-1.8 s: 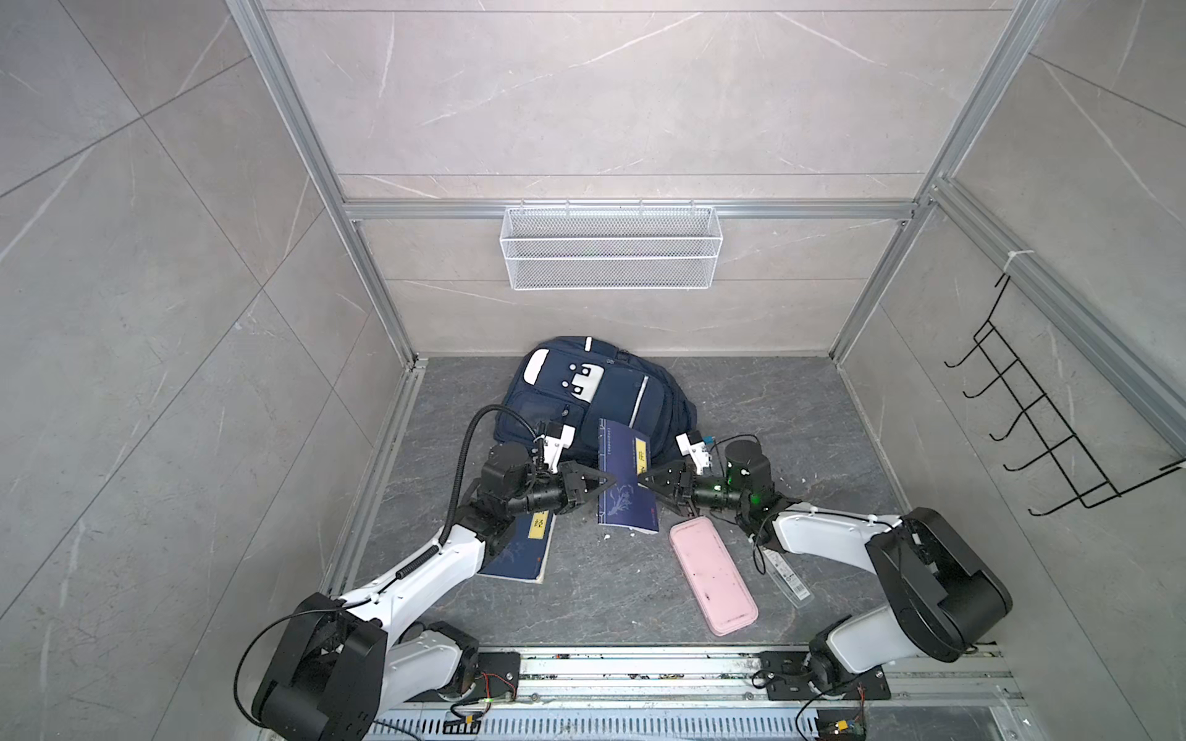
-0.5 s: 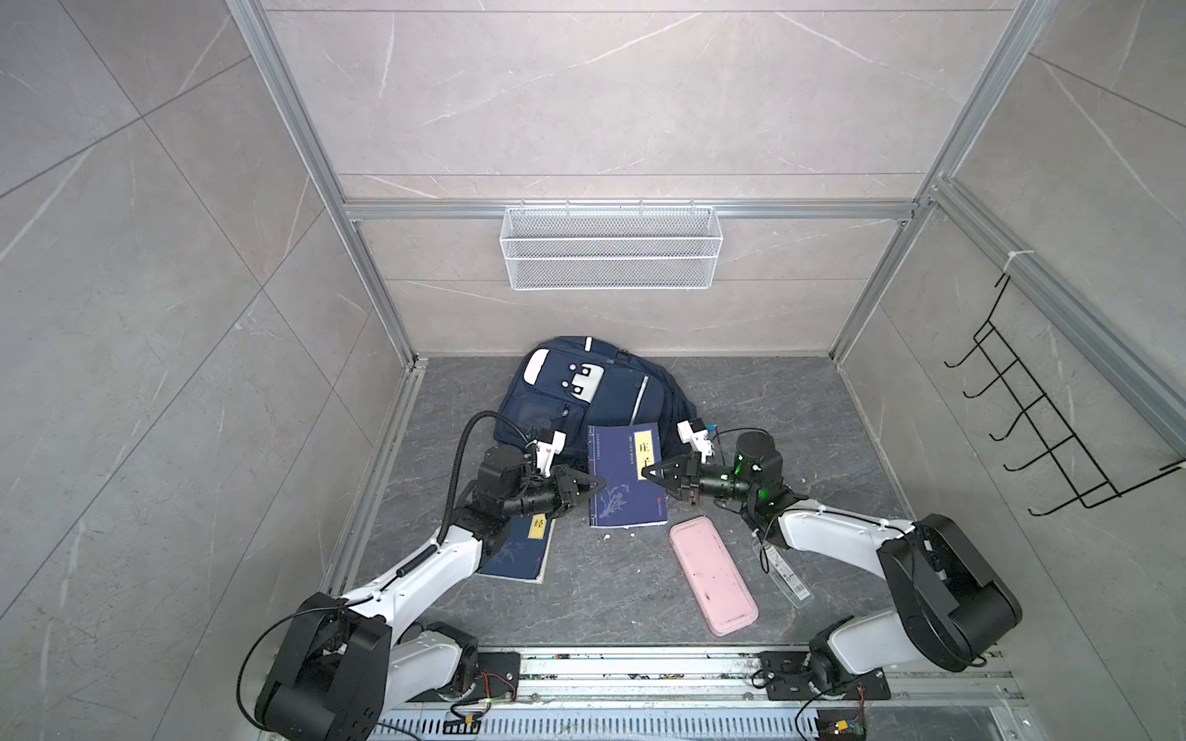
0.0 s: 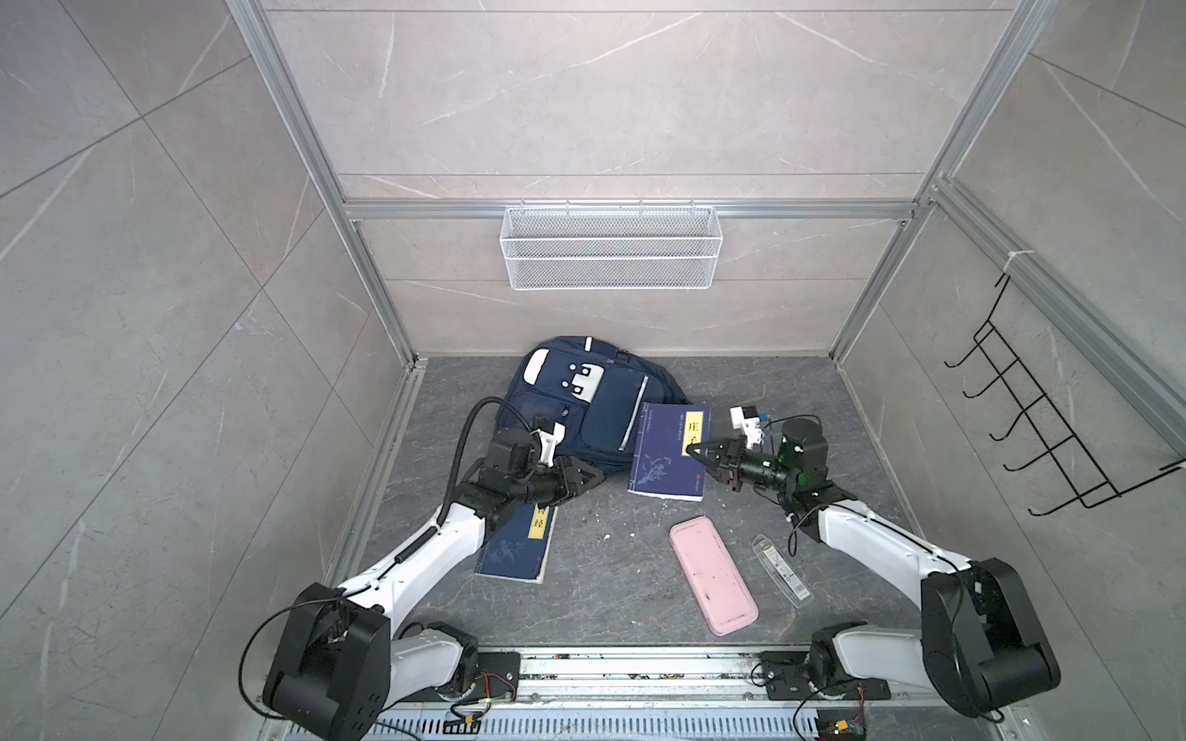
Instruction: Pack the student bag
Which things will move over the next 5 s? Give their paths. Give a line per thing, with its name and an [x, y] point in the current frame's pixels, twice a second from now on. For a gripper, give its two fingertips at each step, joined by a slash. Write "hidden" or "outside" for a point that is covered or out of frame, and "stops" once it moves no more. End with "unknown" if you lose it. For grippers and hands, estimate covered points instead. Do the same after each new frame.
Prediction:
purple book with yellow label: [669, 452] [715, 443] [730, 454] [739, 461] [738, 462] [735, 461] [708, 451] [664, 437] hidden hidden hidden
navy backpack: [593, 409] [593, 409] [593, 409] [593, 409] [591, 407] [594, 409] [604, 414] [617, 419] stops
robot's left gripper: [590, 481]/[601, 476] [618, 449]/[631, 448] [635, 439]/[651, 445] [634, 436]/[651, 447] [636, 437]/[639, 439] [636, 423]/[637, 424] [638, 383]/[638, 383] stops
robot's right gripper: [686, 450]/[687, 452] [732, 442]/[733, 445] [753, 456]/[755, 459] [756, 460]/[758, 463] [754, 461]/[756, 464] [751, 458]/[753, 461] [742, 452]/[743, 455] [691, 434]/[693, 437] [641, 415]/[642, 418] [604, 409]/[614, 422] [635, 405]/[657, 427]

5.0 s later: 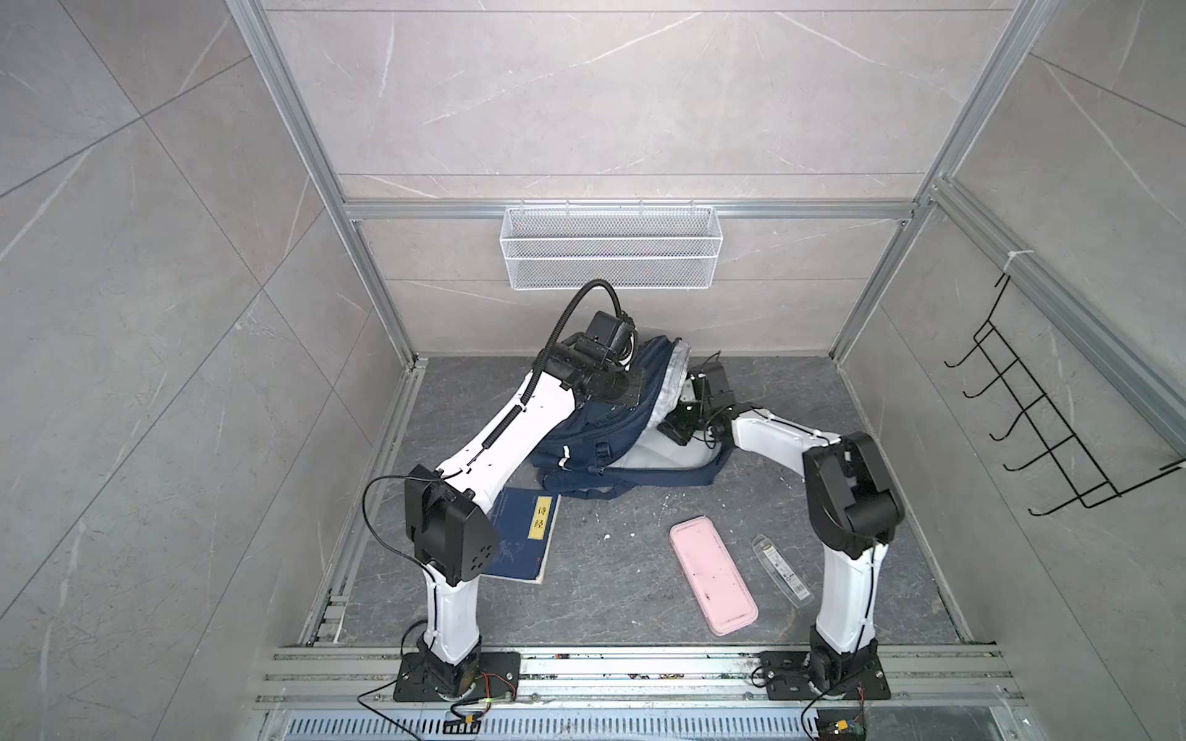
blue book with yellow label: [519, 535] [519, 535] [519, 535] [519, 535] [519, 535] [522, 537] [542, 545] [559, 549] [574, 552] [588, 551] [591, 548]
robot's left gripper: [634, 390]/[635, 390] [649, 402]/[653, 403] [621, 426]/[639, 427] [515, 504]/[532, 497] [480, 532]/[495, 516] [487, 531]/[501, 515] [508, 549]/[523, 535] [523, 556]/[539, 543] [532, 555]/[549, 543] [558, 542]/[576, 532] [566, 535]/[585, 527]
robot's right gripper: [635, 405]/[657, 427] [693, 436]/[718, 453] [699, 464]/[728, 477] [640, 509]/[666, 509] [585, 535]/[612, 529] [580, 544]/[610, 536] [566, 539]/[596, 533] [575, 544]/[592, 540] [605, 562]/[612, 560] [613, 562]/[627, 559] [618, 557]/[628, 555]

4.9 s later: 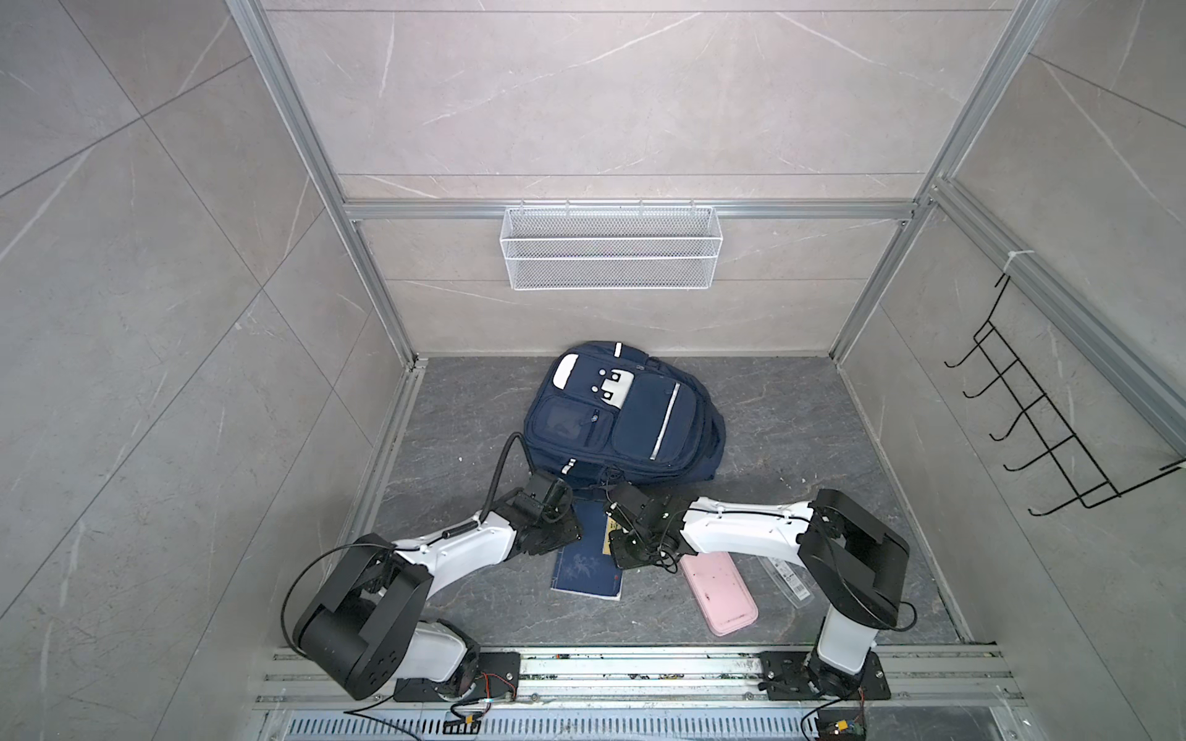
blue book with yellow label: [589, 548] [596, 546] [603, 543] [609, 538] [611, 534] [619, 508] [631, 489] [655, 474] [681, 460] [730, 446] [765, 465]
robot's left gripper: [563, 538]/[582, 530] [573, 532]/[591, 528] [577, 539]/[593, 536] [601, 536]/[614, 534] [603, 538]/[606, 538] [610, 511]/[612, 511] [623, 489]/[624, 488] [625, 486]/[626, 485] [621, 486]/[629, 482] [612, 460]/[627, 457] [652, 433]/[671, 439]
robot's right gripper: [616, 558]/[627, 556] [624, 555]/[634, 553] [629, 551]/[638, 550] [630, 550]/[639, 548] [628, 547]/[645, 545] [650, 489]/[676, 493] [647, 488]/[666, 494] [644, 485]/[649, 489] [656, 483]/[657, 484] [739, 450]/[741, 452] [770, 466]/[773, 469]

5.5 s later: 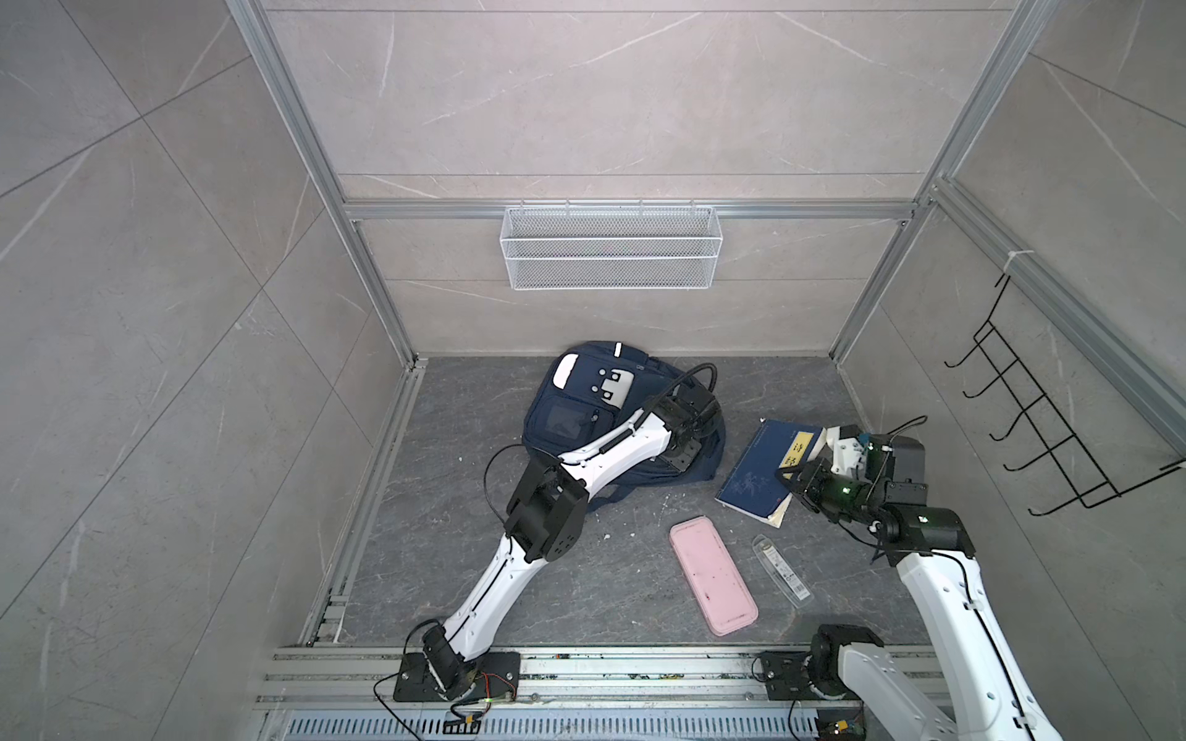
blue book with yellow label: [769, 471] [763, 474] [758, 471] [740, 462] [704, 452] hidden hidden hidden hidden hidden hidden
robot's left gripper: [659, 445]/[677, 457] [669, 449]/[672, 451] [667, 437]/[668, 437] [657, 401]/[658, 401] [650, 400]/[651, 400] [639, 393]/[639, 394] [638, 397]/[638, 397] [630, 392]/[631, 392] [634, 397]/[634, 397] [651, 411]/[651, 411] [676, 426]/[689, 427]
robot's right gripper: [777, 473]/[779, 476] [773, 477]/[775, 480] [766, 475]/[768, 477] [755, 463]/[757, 465] [706, 449]/[707, 452] [671, 439]/[671, 441] [617, 420]/[618, 422] [602, 421]/[618, 436] [630, 432]/[650, 447] [673, 455]/[689, 462] [699, 478]/[720, 485]

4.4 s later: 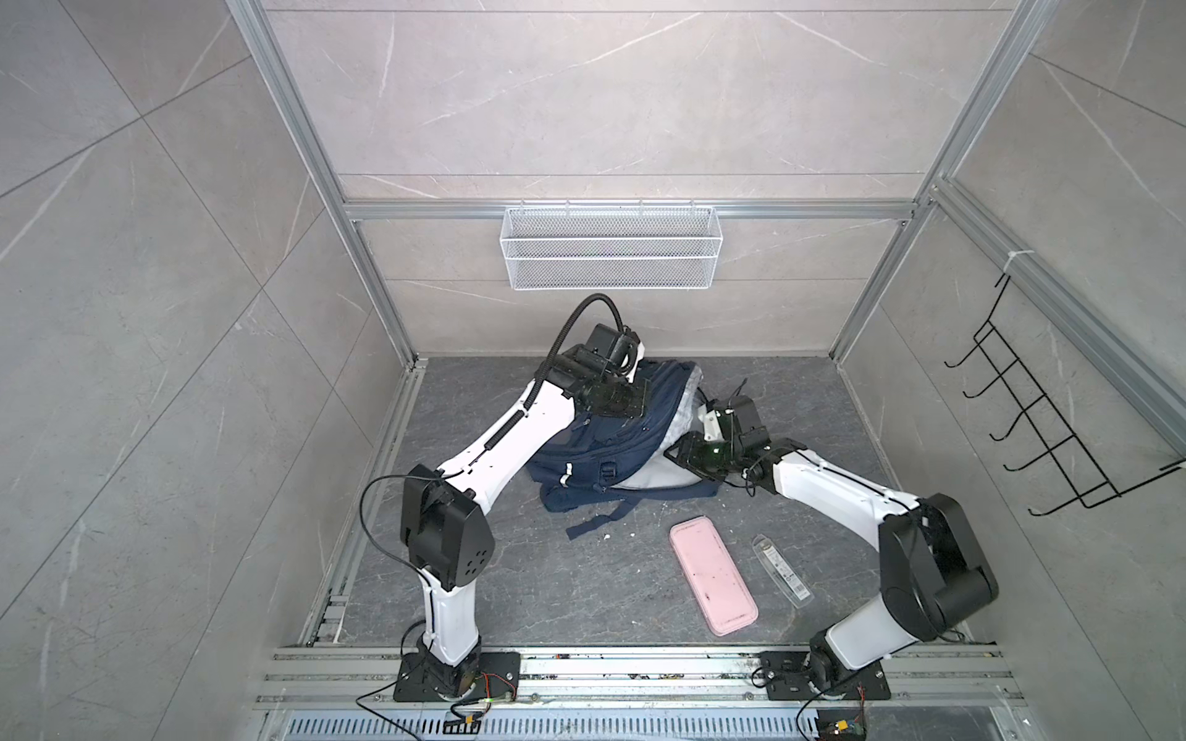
robot's left gripper: [643, 405]/[644, 405] [680, 426]/[681, 426] [632, 444]/[650, 446] [575, 485]/[597, 480] [559, 495]/[580, 484] [563, 496]/[582, 484] [569, 493]/[578, 487] stops
robot's right gripper: [664, 453]/[680, 462] [699, 473]/[719, 479] [684, 497]/[705, 501] [635, 507]/[657, 508] [620, 507]/[643, 509] [606, 503]/[628, 504] stops

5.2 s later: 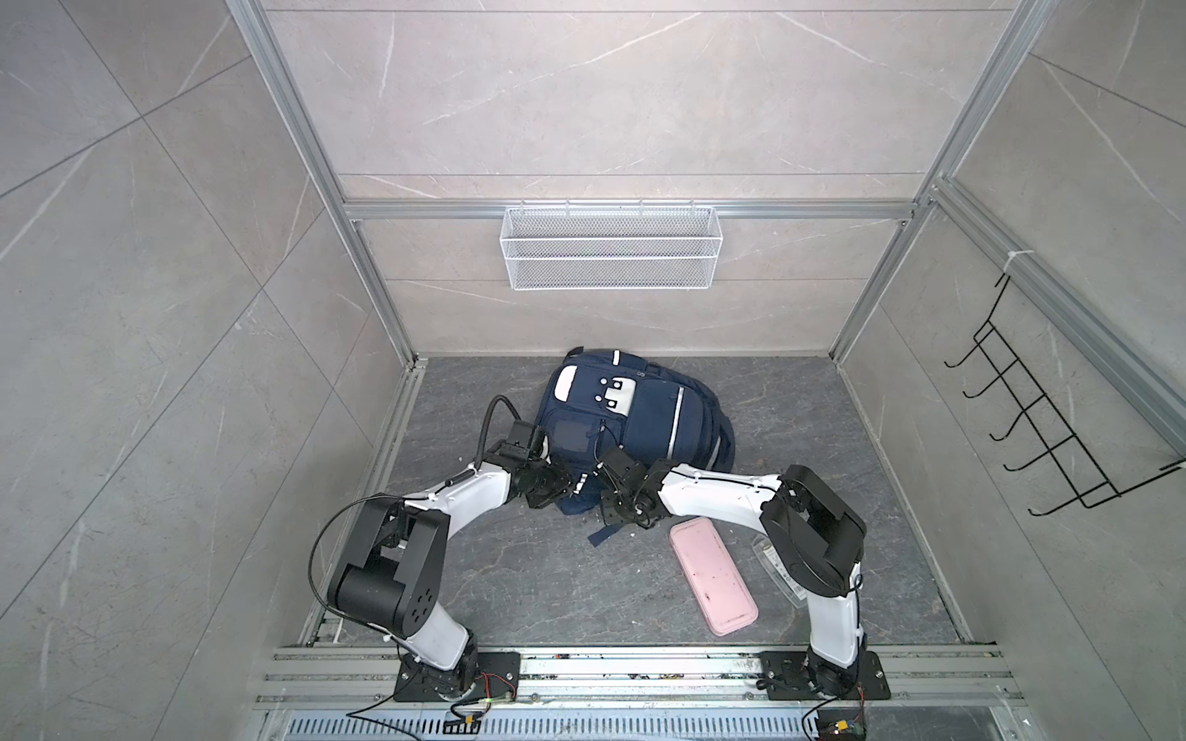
navy backpack: [634, 426] [632, 426] [629, 426] [623, 427] [615, 427] [609, 428] [607, 428] [605, 429] [600, 432] stops
robot's left gripper: [573, 487]/[574, 487] [569, 485]/[569, 484] [562, 481]/[562, 481] [550, 479]/[550, 479] [539, 475]/[539, 475] [531, 471]/[533, 469] [531, 465]/[547, 451] [560, 520]/[583, 505] [584, 505]/[603, 492] [589, 501]/[590, 500] [556, 490]/[556, 490]
robot's right gripper: [611, 512]/[622, 510] [614, 513]/[617, 513] [622, 509]/[625, 508] [641, 513]/[644, 513] [668, 515]/[671, 515] [684, 512]/[686, 511] [659, 515]/[661, 514] [651, 523]/[653, 523] [631, 532]/[633, 531] [633, 528]/[636, 527] [685, 493]/[687, 493]

